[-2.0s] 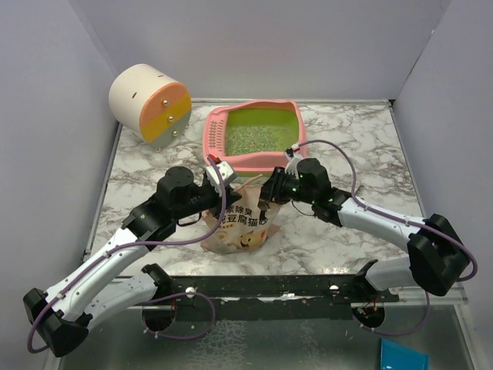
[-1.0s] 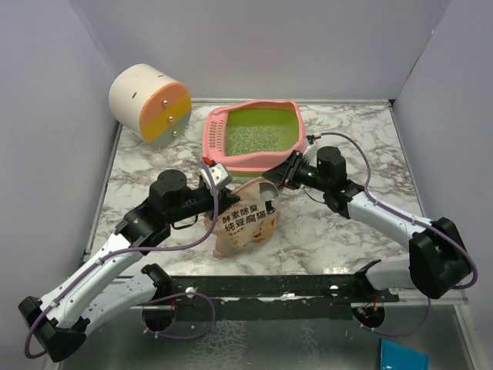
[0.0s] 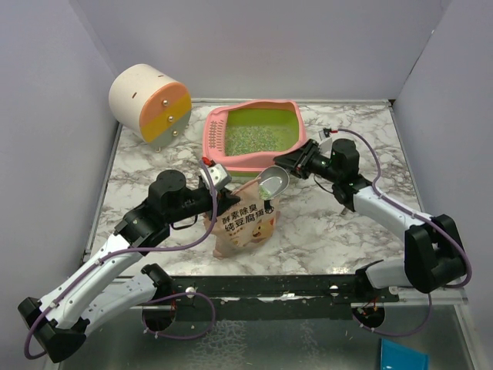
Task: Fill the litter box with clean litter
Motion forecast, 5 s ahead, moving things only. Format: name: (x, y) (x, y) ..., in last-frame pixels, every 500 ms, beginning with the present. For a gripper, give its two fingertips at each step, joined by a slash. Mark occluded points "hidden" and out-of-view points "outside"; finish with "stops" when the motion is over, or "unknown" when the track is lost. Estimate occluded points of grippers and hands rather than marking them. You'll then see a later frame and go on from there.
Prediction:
peach cat litter bag: (245, 217) (245, 217) (245, 217) (245, 217) (245, 217) (245, 216) (245, 215) (249, 210) (260, 197) (261, 194) (262, 193)
metal scoop: (280, 177) (279, 164) (280, 149) (281, 125) (280, 95) (288, 80) (301, 92) (358, 122) (350, 147) (342, 153) (337, 155)
robot's left gripper: (240, 197)/(241, 198) (239, 198)/(240, 199) (239, 198)/(240, 199) (239, 198)/(240, 199) (239, 197)/(240, 198) (242, 194)/(242, 195) (244, 192)/(245, 193) (252, 184)/(253, 185) (262, 170)/(262, 171) (257, 173)/(259, 176) (251, 166)/(255, 174)
robot's right gripper: (276, 158)/(277, 161) (283, 141)/(284, 144) (287, 129)/(288, 132) (288, 101)/(289, 104) (282, 68)/(284, 70) (292, 64)/(296, 64) (276, 62)/(282, 60) (385, 102)/(389, 105) (358, 134)/(361, 137) (355, 137)/(358, 141) (355, 139)/(362, 149)

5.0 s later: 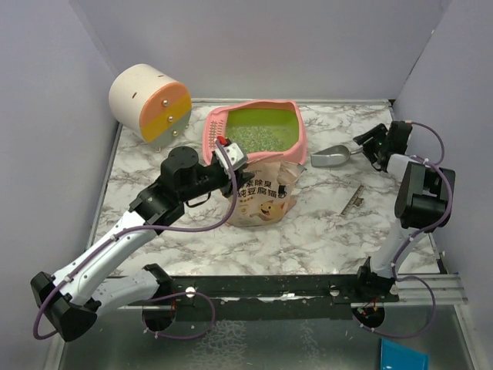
metal scoop: (337, 155) (360, 156) (352, 157) (351, 161) stops
robot's left gripper: (250, 166)/(255, 174) (219, 159)/(234, 173) (216, 158)/(231, 172) (220, 162)/(235, 175) (217, 163)/(233, 176) (210, 158)/(232, 175) (212, 169)/(234, 187) (213, 165)/(235, 184) (212, 154)/(232, 171) (229, 162)/(241, 180) (235, 169)/(235, 169)
robot's right gripper: (355, 139)/(363, 149) (369, 126)/(383, 143) (364, 136)/(380, 152) (365, 156)/(383, 171) (368, 150)/(386, 165) (339, 150)/(352, 150) (318, 170)/(322, 166) (297, 177)/(298, 169) (292, 183)/(290, 178) (292, 181)/(291, 171) (289, 176)/(289, 176)

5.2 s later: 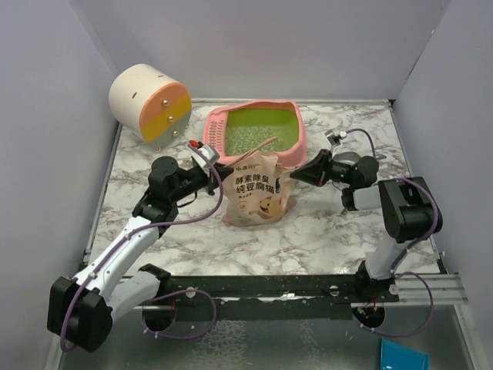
robot's left gripper: (232, 167)/(232, 167) (230, 159)/(230, 159) (229, 164)/(229, 164) (219, 175)/(234, 192) (221, 164)/(237, 179) (237, 169)/(240, 173) (237, 172)/(237, 172) (234, 170)/(234, 170) (232, 173)/(232, 173) (225, 188)/(225, 188) (206, 166)/(213, 169)
robot's right gripper: (290, 174)/(290, 174) (297, 174)/(298, 173) (303, 182)/(303, 181) (304, 182)/(306, 180) (302, 184)/(305, 180) (302, 179)/(302, 177) (299, 187)/(301, 180) (296, 185)/(296, 185) (296, 188)/(296, 188) (298, 196)/(298, 196) (301, 201)/(301, 201)

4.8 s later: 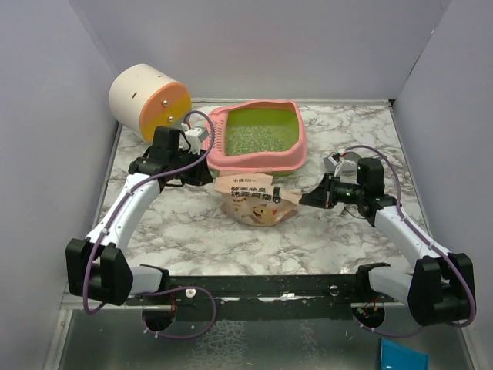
robot's left gripper: (208, 178)/(213, 179) (244, 168)/(251, 180) (247, 180)/(251, 199) (258, 183)/(259, 205) (257, 198)/(257, 198) (256, 199)/(256, 199) (256, 199)/(256, 199) (256, 198)/(256, 198) (254, 196)/(254, 196) (253, 193)/(253, 193) (253, 192)/(253, 193)
robot's right gripper: (300, 200)/(301, 200) (301, 201)/(302, 201) (304, 201)/(304, 201) (304, 202)/(304, 202) (301, 202)/(312, 199) (300, 194)/(307, 186) (280, 199)/(290, 186) (284, 201)/(285, 200) (291, 198)/(293, 197) (307, 187)/(314, 185) (323, 175)/(332, 178)

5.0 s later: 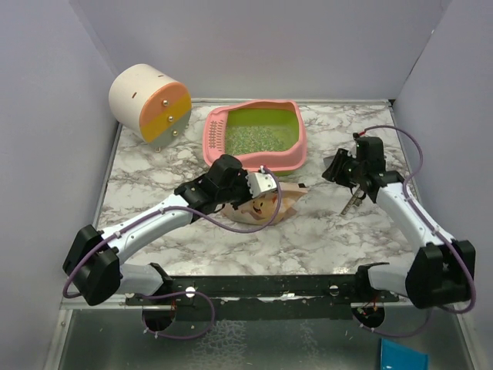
long metal bag clip: (353, 200) (353, 200) (353, 200) (344, 191) (329, 174) (291, 179) (273, 184) (271, 193) (267, 209) stops
robot's left gripper: (253, 192)/(253, 193) (258, 181)/(261, 188) (266, 172)/(270, 178) (269, 174)/(272, 180) (273, 171)/(277, 179) (265, 165)/(269, 170) (263, 171)/(266, 177) (254, 185)/(257, 191) (252, 190)/(254, 196) (252, 194)/(254, 200) (256, 200)/(256, 200)
robot's right gripper: (323, 175)/(332, 178) (360, 189)/(369, 201) (358, 198)/(366, 208) (360, 198)/(361, 199) (351, 171)/(352, 171) (302, 176)/(303, 175) (282, 185)/(282, 184) (285, 189)/(285, 188) (273, 210)/(273, 209) stops

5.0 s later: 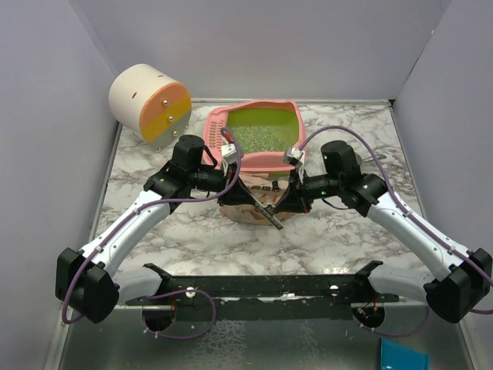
long metal bag clip: (267, 210) (267, 214) (270, 214) (276, 187) (287, 173) (290, 178) (286, 184) (276, 185) (266, 190) (260, 191) (258, 189)
robot's left gripper: (256, 200)/(256, 200) (257, 202)/(257, 203) (258, 201)/(258, 202) (250, 176)/(253, 181) (245, 181)/(248, 188) (244, 182)/(246, 188) (244, 185)/(245, 188) (246, 188)/(246, 188) (245, 192)/(245, 193) (243, 195)/(244, 195) (243, 184)/(245, 189)
robot's right gripper: (274, 209)/(274, 207) (272, 215)/(276, 197) (269, 210)/(269, 207) (276, 191)/(277, 189) (286, 166)/(287, 164) (290, 176)/(290, 174) (286, 182)/(287, 180) (280, 186)/(280, 184) (276, 189)/(276, 186) (271, 194)/(270, 191) (274, 199)/(277, 177)

